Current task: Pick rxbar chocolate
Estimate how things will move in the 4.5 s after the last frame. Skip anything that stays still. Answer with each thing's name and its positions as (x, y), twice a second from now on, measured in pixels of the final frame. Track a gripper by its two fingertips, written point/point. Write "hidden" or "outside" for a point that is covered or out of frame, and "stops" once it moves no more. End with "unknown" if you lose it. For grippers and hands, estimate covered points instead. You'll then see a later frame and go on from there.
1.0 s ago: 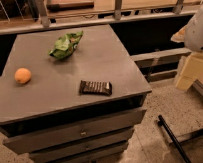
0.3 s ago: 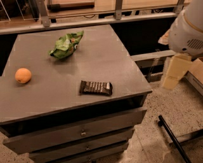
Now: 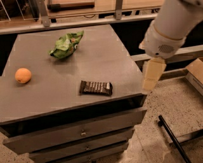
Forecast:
black rxbar chocolate bar: (96, 88) (96, 88) (96, 88) (96, 88) (96, 88) (96, 88) (96, 88) (96, 91) (97, 95) (97, 95)
robot gripper: (146, 93)/(140, 47) (128, 97)/(125, 54) (119, 100)/(116, 58) (112, 104)/(110, 61) (106, 107)/(104, 65) (101, 108)/(99, 70) (99, 102)/(97, 78) (99, 101)/(98, 83) (99, 101)/(98, 87) (99, 102)/(98, 88)

